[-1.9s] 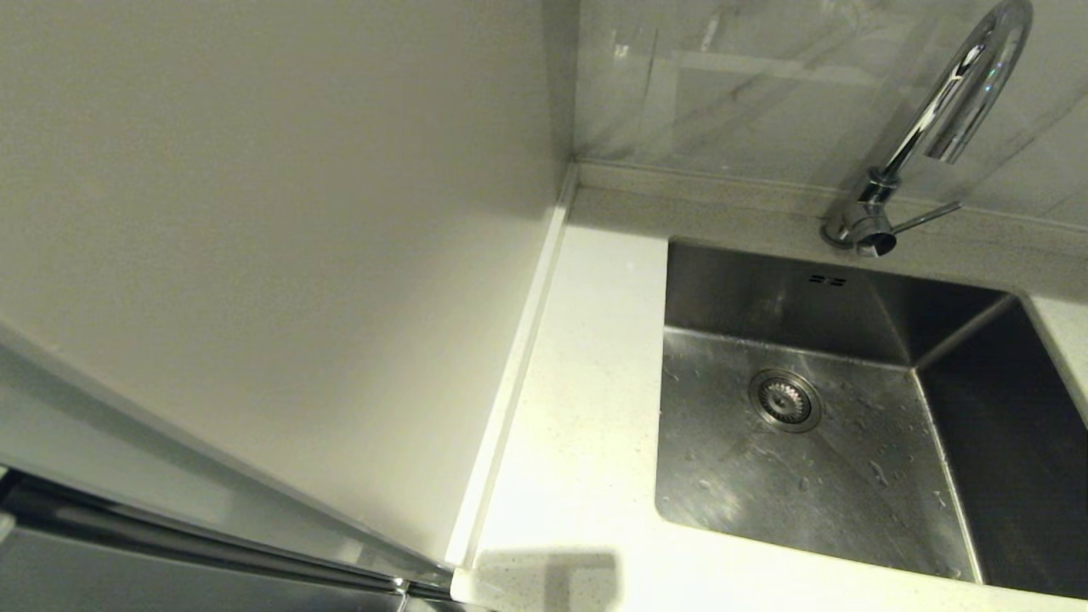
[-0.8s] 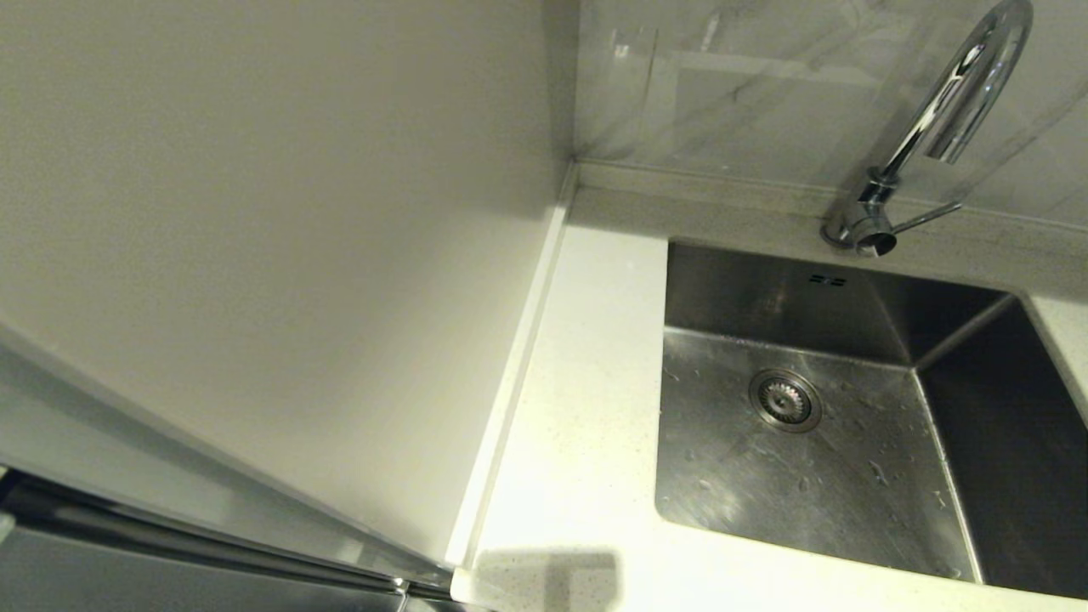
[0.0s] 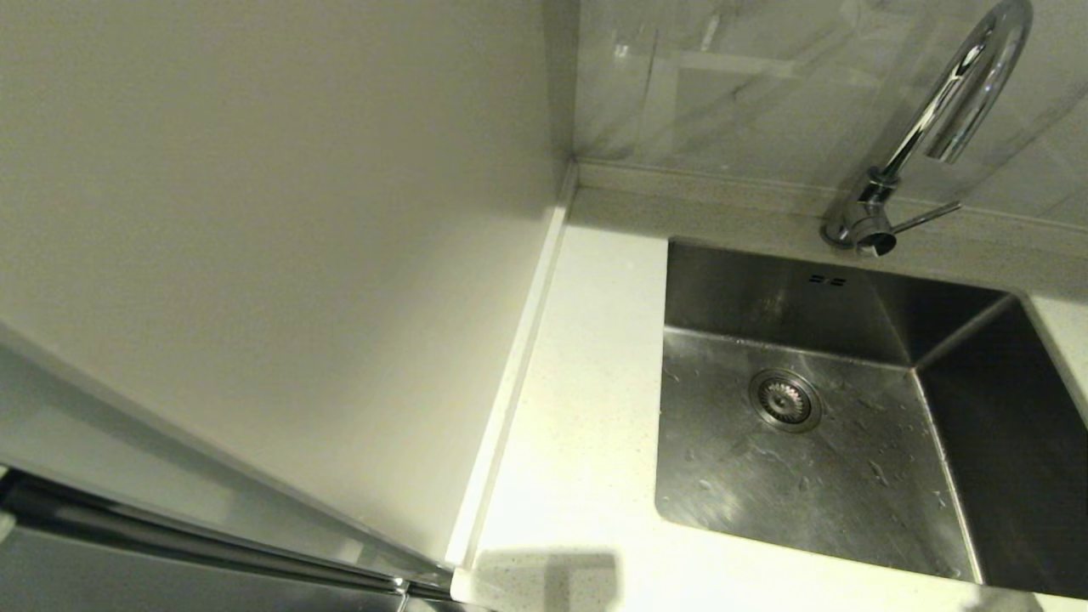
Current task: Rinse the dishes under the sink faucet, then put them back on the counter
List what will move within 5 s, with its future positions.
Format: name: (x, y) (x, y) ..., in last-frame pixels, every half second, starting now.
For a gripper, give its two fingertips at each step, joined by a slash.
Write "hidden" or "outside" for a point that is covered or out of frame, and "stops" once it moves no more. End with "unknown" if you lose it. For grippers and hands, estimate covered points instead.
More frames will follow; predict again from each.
robot's right gripper: outside outside (959, 375)/(961, 374) (1002, 329)/(1004, 328) outside outside outside outside outside (1086, 444)/outside (1078, 444)/outside

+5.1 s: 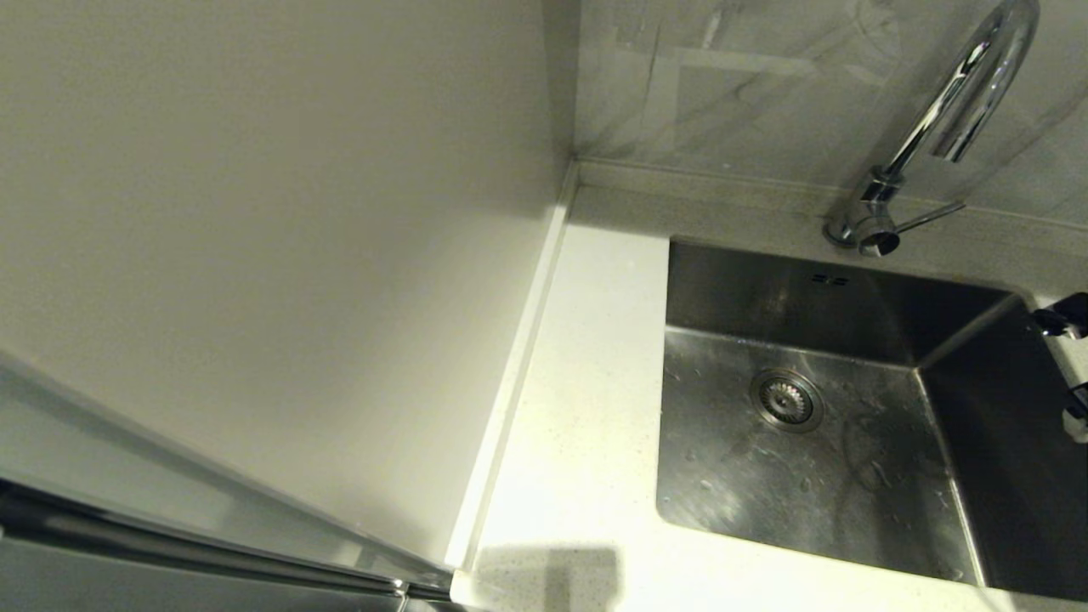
pale blue bowl: hidden hidden hidden hidden hidden hidden hidden hidden (1010, 381) (931, 368) (891, 379)
robot's right gripper: (1077, 438)/outside (1068, 415)/outside outside outside outside outside outside outside (988, 405)/(989, 404) (905, 392)/(907, 390) (864, 405)/(865, 403)

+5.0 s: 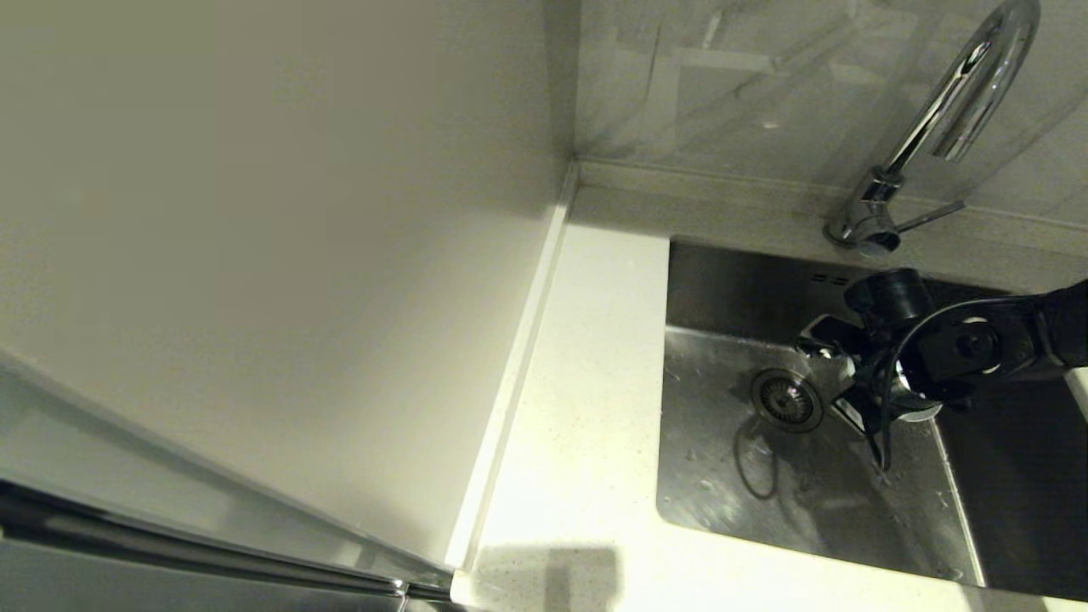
pale blue bowl: (891, 379) (880, 384) (870, 389) stops
robot's right gripper: (864, 405)/(865, 403) (847, 409)/(848, 408) (843, 408)/(844, 407) (843, 409)/(844, 408) (848, 406)/(849, 406) (835, 421)/(865, 402) (840, 394)/(885, 366) (974, 344)/(1056, 302) outside outside outside

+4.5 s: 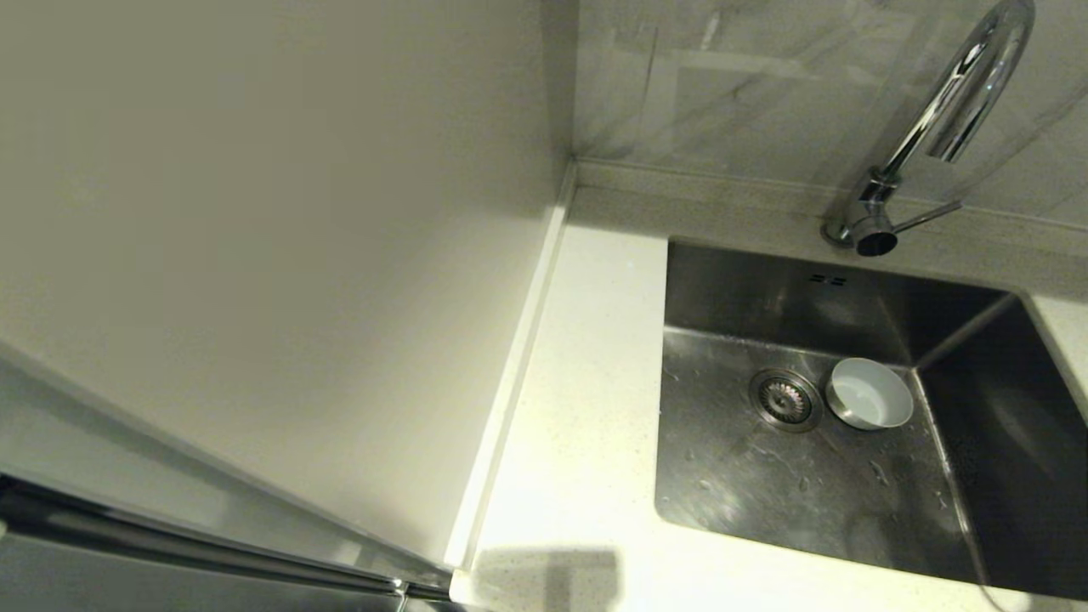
pink bowl: hidden hidden hidden hidden hidden hidden hidden hidden hidden (995, 440) (942, 459)
robot's right gripper: outside outside outside outside outside outside outside outside outside (962, 468)/(964, 467) (903, 485)/(904, 484)

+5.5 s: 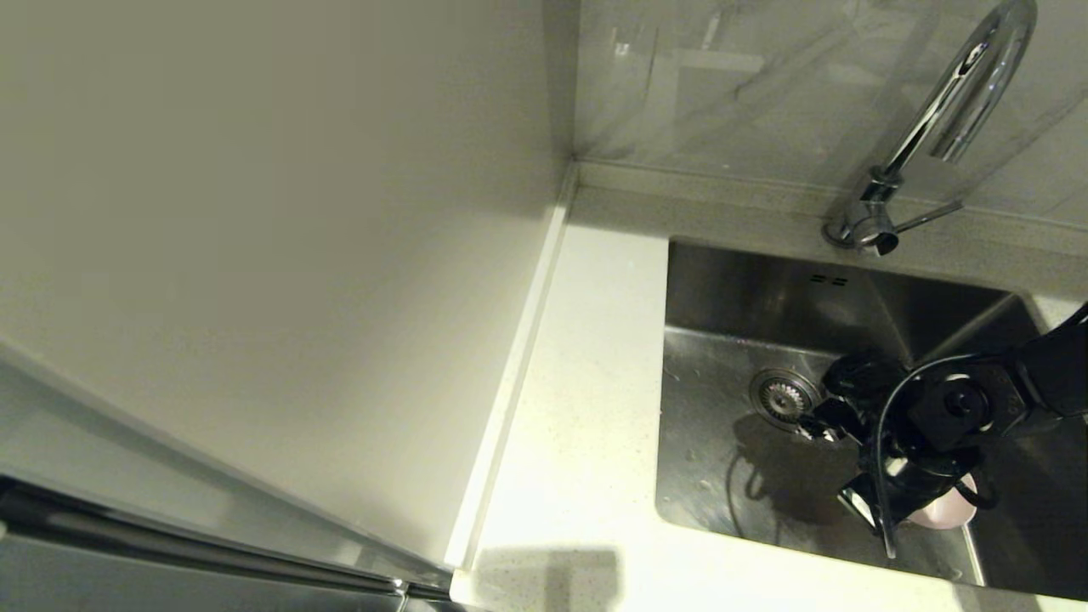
pink bowl: (920, 479) (918, 505) (918, 523) (922, 528) (918, 526) (920, 527) (921, 529) (921, 527) (909, 534) stops
robot's right gripper: (880, 505)/(882, 504) (875, 525)/(877, 524) (875, 542)/(876, 541) (878, 545)/(880, 544) (876, 543)/(877, 543) (877, 546)/(879, 545) (878, 547)/(880, 546) (879, 544)/(880, 543) (861, 552)/(897, 531) (853, 532)/(905, 503) (930, 435)/(1015, 401)

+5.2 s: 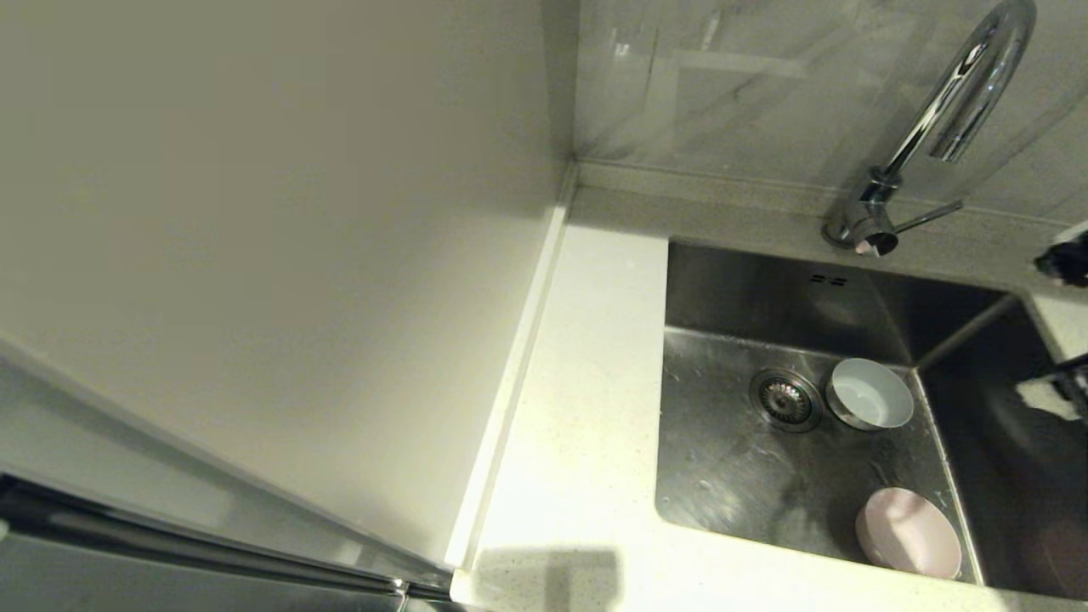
robot's right gripper: (1029, 398)/outside outside outside outside outside (1085, 607)/outside outside outside outside outside outside

